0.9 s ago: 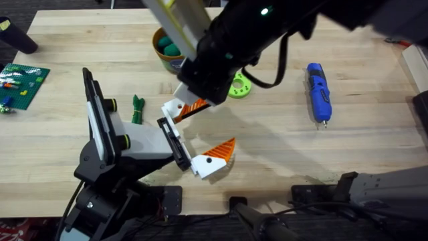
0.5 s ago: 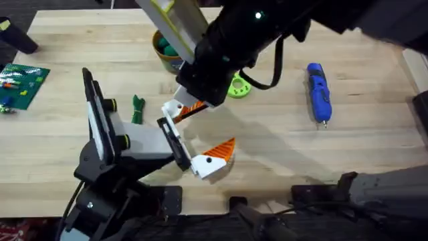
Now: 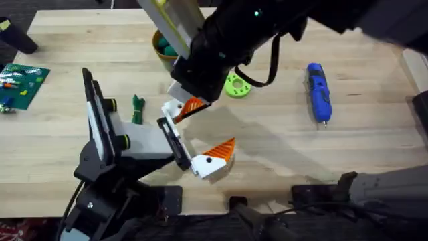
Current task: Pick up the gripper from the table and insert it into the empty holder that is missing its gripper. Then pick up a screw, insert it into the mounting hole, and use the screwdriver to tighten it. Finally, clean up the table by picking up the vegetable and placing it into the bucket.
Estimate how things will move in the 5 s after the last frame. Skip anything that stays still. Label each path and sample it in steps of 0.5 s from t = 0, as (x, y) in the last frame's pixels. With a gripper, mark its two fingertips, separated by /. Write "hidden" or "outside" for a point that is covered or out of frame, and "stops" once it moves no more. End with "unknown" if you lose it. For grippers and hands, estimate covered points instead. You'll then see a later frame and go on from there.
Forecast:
right gripper: (175, 92)/(183, 96) (171, 104)/(179, 108) (171, 101)/(179, 105) (171, 102)/(179, 106) (171, 102)/(179, 106) (171, 102)/(179, 106) (170, 100)/(178, 104) (170, 101)/(178, 105) (170, 102)/(178, 106) stops

